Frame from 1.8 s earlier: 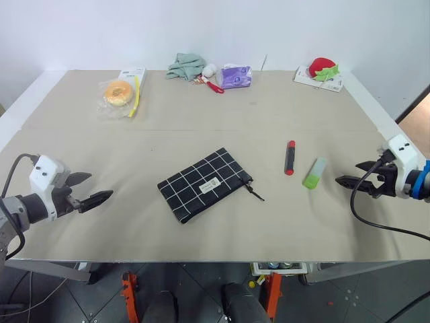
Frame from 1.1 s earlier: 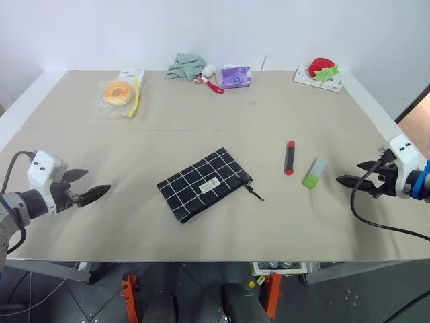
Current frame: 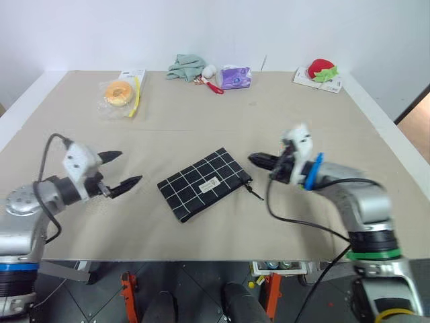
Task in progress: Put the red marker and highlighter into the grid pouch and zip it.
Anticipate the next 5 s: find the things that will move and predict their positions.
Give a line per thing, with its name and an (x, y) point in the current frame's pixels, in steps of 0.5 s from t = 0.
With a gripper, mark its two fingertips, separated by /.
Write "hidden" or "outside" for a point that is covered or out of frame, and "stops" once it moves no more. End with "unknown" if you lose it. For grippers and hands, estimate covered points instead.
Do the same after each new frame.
black grid pouch: (205, 185) (205, 185) (204, 186) (204, 184) (205, 179) (206, 177) (207, 177) (209, 178) stops
red and black marker: hidden hidden hidden (290, 161) hidden (293, 161) (293, 161) (296, 162) (299, 163) stops
green highlighter: hidden hidden hidden (315, 176) hidden (318, 176) (318, 176) (321, 178) (324, 179) hidden hidden
left gripper: (123, 153)/(142, 176) (150, 164)/(161, 183) (176, 174)/(180, 190) (198, 186)/(198, 195) (201, 191)/(204, 195) (202, 190)/(205, 193) (203, 189)/(206, 193) stops
right gripper: (247, 158)/(252, 155) (242, 167)/(246, 163) (237, 175)/(240, 172) (233, 182)/(236, 179) (244, 167)/(247, 165) (246, 174)/(251, 171) (243, 187)/(248, 184) (228, 198)/(230, 195) (210, 203)/(212, 199) (228, 190)/(237, 186) (266, 171)/(285, 167)

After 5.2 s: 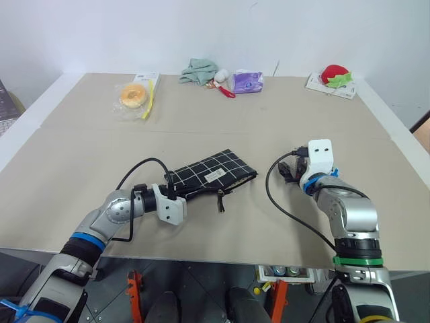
black grid pouch: (210, 176) (211, 175) (214, 172) (219, 172) (227, 172) (228, 172) (230, 171) stops
red and black marker: (300, 164) (296, 158) (272, 182) (262, 183) hidden hidden hidden hidden hidden hidden hidden
green highlighter: hidden hidden hidden hidden hidden hidden (327, 177) (325, 178) (293, 156) (279, 169) hidden
left gripper: (204, 186)/(207, 190) (204, 186)/(207, 190) (206, 182)/(209, 187) (210, 181)/(212, 185) (216, 178)/(217, 182) (217, 178)/(218, 181) stops
right gripper: (281, 164)/(304, 159) (291, 165)/(302, 162) (280, 191)/(284, 182) (266, 190)/(269, 179) (267, 182)/(273, 174) (289, 176)/(301, 173) (310, 170)/(328, 171) (314, 178)/(330, 177) (288, 165)/(300, 154) (278, 179)/(284, 165) (266, 180)/(271, 160)

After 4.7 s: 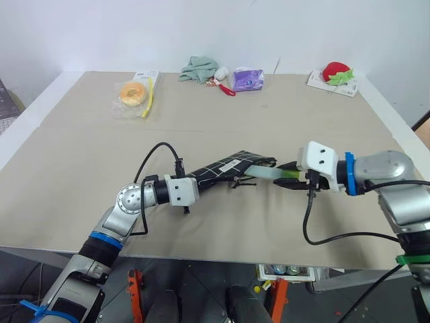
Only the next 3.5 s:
black grid pouch: (230, 170) (232, 169) (233, 169) (234, 169) (235, 169) (236, 170) (232, 176) (228, 183)
left gripper: (218, 177)/(219, 180) (220, 176)/(221, 179) (221, 176)/(223, 178) (222, 176)/(223, 178) (222, 176)/(223, 178) (222, 177)/(223, 180) (217, 185)/(219, 191) (218, 184)/(221, 209)
right gripper: (273, 182)/(277, 167) (261, 179)/(267, 156) (250, 177)/(257, 144) (243, 193)/(246, 171) (251, 182)/(252, 179) (277, 171)/(279, 166) (288, 169)/(295, 155) (294, 167)/(307, 144)

